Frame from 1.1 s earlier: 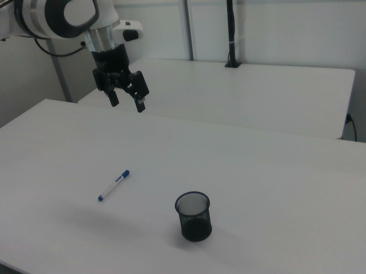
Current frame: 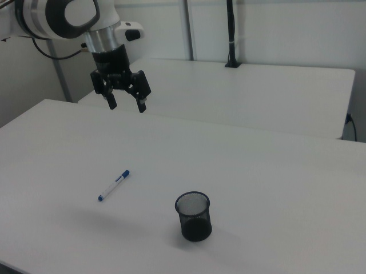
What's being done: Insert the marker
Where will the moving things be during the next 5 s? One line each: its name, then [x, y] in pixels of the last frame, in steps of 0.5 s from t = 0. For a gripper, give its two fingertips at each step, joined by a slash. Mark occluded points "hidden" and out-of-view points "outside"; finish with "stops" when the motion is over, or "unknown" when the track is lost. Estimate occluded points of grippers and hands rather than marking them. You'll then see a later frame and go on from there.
blue and white marker: [114, 186] [114, 186] [114, 186] [114, 186] [114, 186] [114, 186] [122, 175] [132, 161] [143, 147] [165, 157] [187, 168]
gripper: [143, 111]/[116, 108] [137, 126]/[109, 129] [138, 151]/[114, 148] [131, 164]/[113, 161] [131, 173]/[119, 170] [130, 176]/[119, 173] [127, 176]/[123, 175] [131, 160]/[128, 159] [158, 135]/[155, 134] [180, 137]/[176, 135] [207, 145]/[203, 144]

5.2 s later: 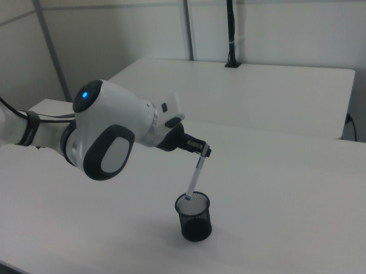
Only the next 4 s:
blue and white marker: [197, 172] [197, 180] [199, 189] [203, 201] [197, 210] stops
gripper: [209, 152]/[205, 151] [212, 159]/[207, 158] [205, 168]/[201, 167] [210, 171]/[199, 168] [213, 171]/[198, 167] [216, 162]/[195, 152] [202, 133]/[183, 121] [155, 116]/[138, 105] [146, 108]/[127, 101]

